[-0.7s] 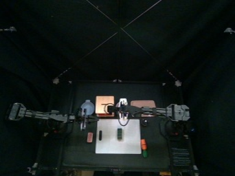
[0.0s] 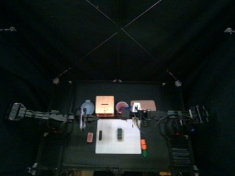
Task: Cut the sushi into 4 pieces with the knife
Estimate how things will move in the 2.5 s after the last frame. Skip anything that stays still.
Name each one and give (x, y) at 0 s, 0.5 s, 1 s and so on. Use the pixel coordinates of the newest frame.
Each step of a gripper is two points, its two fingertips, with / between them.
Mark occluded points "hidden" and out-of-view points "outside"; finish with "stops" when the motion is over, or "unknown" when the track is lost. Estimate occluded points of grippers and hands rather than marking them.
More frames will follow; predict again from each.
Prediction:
red plastic knife: (113, 118) (116, 121) (118, 124) stops
left gripper: (99, 118)/(99, 120) (102, 119)/(102, 123) (105, 119)/(105, 126) (109, 121)/(109, 127) (110, 122)/(110, 127) (111, 122)/(111, 126)
right gripper: (119, 118)/(119, 117) (121, 122)/(121, 120) (123, 124)/(123, 123) stops

